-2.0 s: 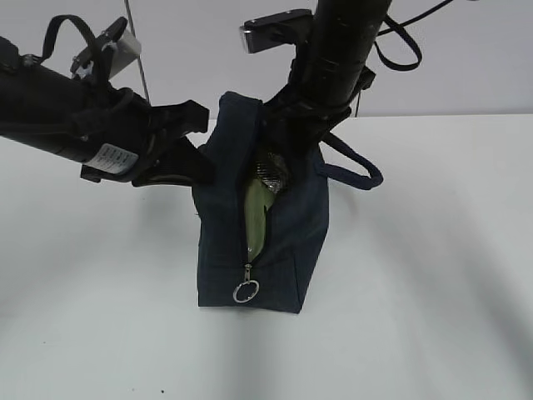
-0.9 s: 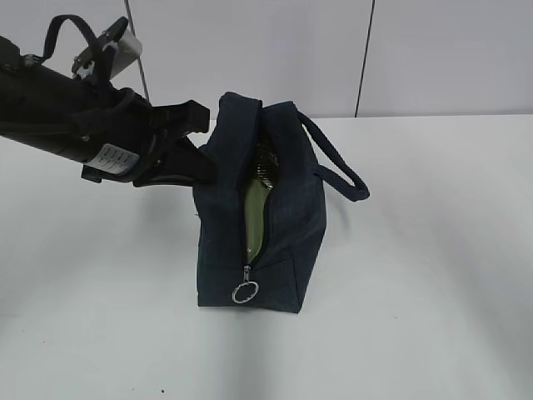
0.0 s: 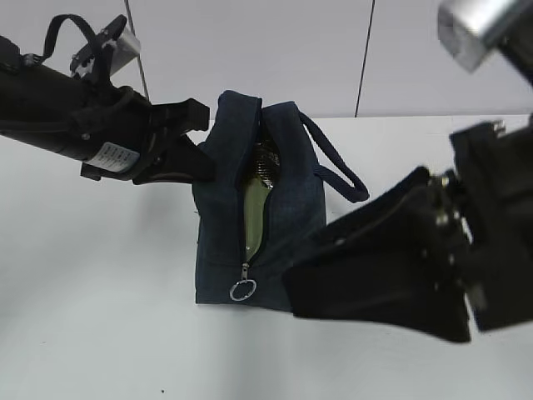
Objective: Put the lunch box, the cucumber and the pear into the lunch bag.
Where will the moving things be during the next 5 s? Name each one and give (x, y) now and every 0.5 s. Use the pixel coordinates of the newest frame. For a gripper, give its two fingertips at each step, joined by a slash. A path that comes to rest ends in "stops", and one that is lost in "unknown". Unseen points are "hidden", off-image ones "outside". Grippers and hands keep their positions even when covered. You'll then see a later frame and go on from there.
robot's right gripper: (291, 288)/(314, 254) (284, 301)/(309, 274) (287, 285)/(312, 256) (282, 298)/(309, 271) (269, 315)/(292, 284) (267, 335)/(285, 301) (257, 298)/(272, 261) (246, 320)/(260, 284) (235, 313)/(249, 279) (234, 306)/(248, 273) (226, 308)/(238, 277)

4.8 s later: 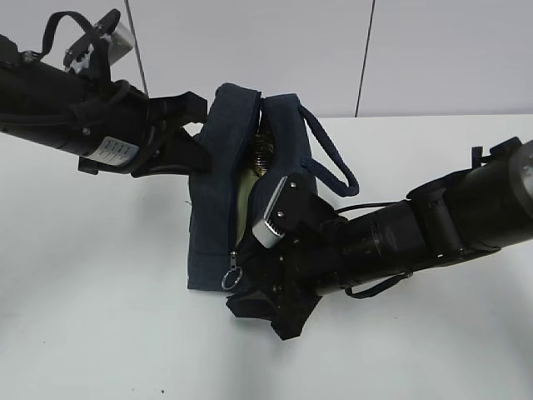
dark blue lunch bag: (253, 193) (254, 193) (254, 193) (254, 193) (254, 193) (253, 192) (250, 189) (246, 188) stops
robot's right gripper: (230, 307)/(243, 275) (225, 308)/(237, 278) (232, 324)/(240, 296) (248, 316)/(257, 292) (239, 305)/(252, 273) (225, 314)/(238, 282) (215, 296)/(229, 266) (201, 299)/(214, 270) (203, 291)/(210, 275) (214, 285)/(217, 279) (226, 283)/(226, 283)

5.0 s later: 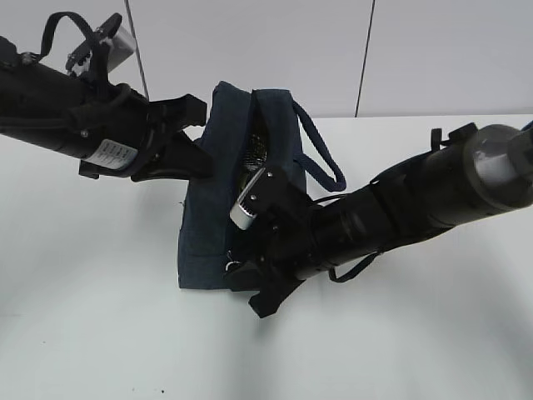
dark blue lunch bag: (244, 188) (240, 186) (236, 186) (235, 182) (231, 182) (227, 185) (227, 187) (231, 189) stops
robot's left gripper: (212, 170)/(212, 170) (211, 168)/(211, 167) (205, 179)/(217, 175) (193, 203)/(209, 202) (180, 200)/(202, 201) (184, 210)/(203, 211) (194, 211)/(204, 212) (198, 218)/(208, 219) (194, 220)/(212, 222) (198, 224)/(208, 225) (202, 226)/(203, 226)
robot's right gripper: (227, 281)/(228, 280) (235, 263)/(235, 263) (231, 232)/(231, 232) (235, 201)/(235, 200) (223, 153)/(223, 153) (207, 132)/(208, 132) (206, 111)/(206, 110) (204, 113)/(204, 112) (209, 111)/(210, 111) (214, 121)/(215, 121) (218, 123)/(218, 123)

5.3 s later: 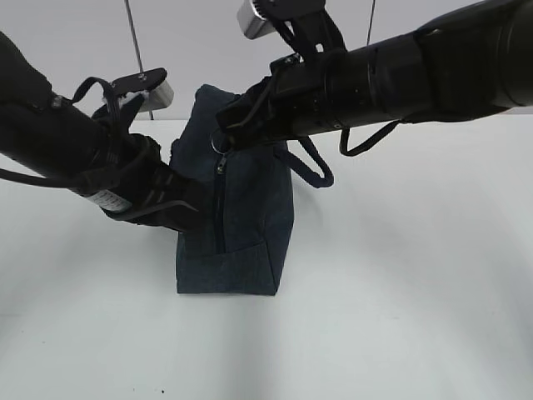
dark blue lunch bag: (233, 190) (234, 196) (235, 202) stops
robot's left gripper: (202, 227)/(203, 227) (202, 233)/(203, 233) (202, 243)/(203, 243) stops
robot's right gripper: (223, 121)/(223, 121) (227, 114)/(227, 113) (227, 95)/(228, 95) (228, 95)/(228, 95) (208, 109)/(229, 107) (228, 116)/(255, 118) (211, 123)/(247, 131) (201, 125)/(236, 135) (202, 119)/(238, 130) (207, 142)/(243, 153) (207, 147)/(238, 157)

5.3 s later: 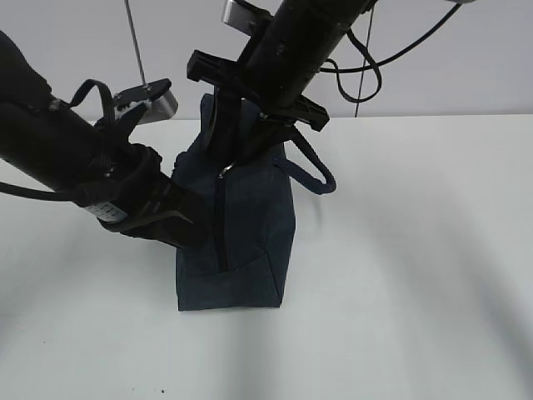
dark blue lunch bag: (235, 205) (235, 206) (235, 206) (235, 207) (235, 205) (236, 204) (237, 204) (237, 208) (235, 214) (235, 221) (235, 225)
robot's left gripper: (202, 244)/(202, 244) (202, 244)/(202, 244) (202, 243)/(202, 243) (202, 243)/(202, 243) (203, 242)/(203, 242) (203, 240)/(204, 240) (204, 242)/(205, 242) (203, 247)/(203, 247) (198, 260)/(199, 260) (194, 274)/(195, 274) (193, 277)/(193, 277)
robot's right gripper: (205, 147)/(236, 157) (197, 144)/(228, 156) (192, 147)/(221, 157) (210, 179)/(226, 184) (228, 169)/(229, 169) (230, 148)/(230, 148) (234, 149)/(234, 149) (236, 131)/(237, 131) (235, 112)/(235, 112) (240, 106)/(241, 106) (254, 109)/(254, 109)

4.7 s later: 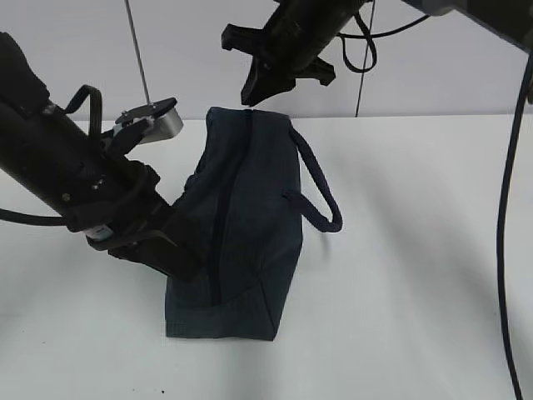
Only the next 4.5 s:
dark blue lunch bag: (236, 225) (235, 226) (237, 228) (235, 228) (219, 215) (203, 202) (223, 203) (235, 177) (232, 194) (232, 194)
robot's left gripper: (193, 276)/(194, 276) (192, 271)/(193, 271) (178, 181)/(198, 184) (217, 160)/(239, 159) (217, 168)/(217, 168) (200, 133)/(200, 133) (220, 108)/(220, 108) (232, 107)/(232, 107) (208, 99)/(235, 102) (112, 76)/(145, 88)
robot's right gripper: (252, 99)/(253, 99) (252, 108)/(253, 108) (252, 108)/(252, 109) (248, 107)/(248, 107) (249, 107)/(249, 107) (265, 101)/(265, 101) (270, 127)/(270, 127) (284, 79)/(305, 80) (292, 36)/(320, 38) outside

